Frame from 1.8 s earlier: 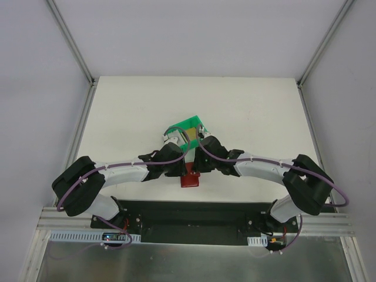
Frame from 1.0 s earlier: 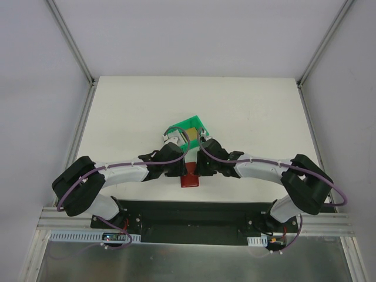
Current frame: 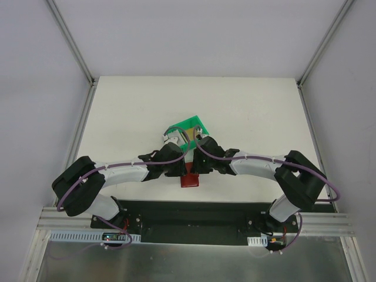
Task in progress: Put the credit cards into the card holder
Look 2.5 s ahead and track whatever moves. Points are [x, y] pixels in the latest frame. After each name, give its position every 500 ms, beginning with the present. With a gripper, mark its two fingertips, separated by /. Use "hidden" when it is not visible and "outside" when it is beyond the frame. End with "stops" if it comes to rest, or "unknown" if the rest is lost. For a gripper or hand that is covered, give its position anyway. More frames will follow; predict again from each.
robot's left gripper: [179, 171]/[186, 171] [179, 171]/[186, 171] [179, 172]/[186, 172] [179, 172]/[185, 172] [167, 167]/[185, 166] [146, 155]/[164, 150]
robot's right gripper: [191, 171]/[192, 171] [191, 172]/[192, 172] [191, 172]/[191, 172] [191, 172]/[191, 172] [190, 155]/[202, 154] [233, 140]/[251, 145]

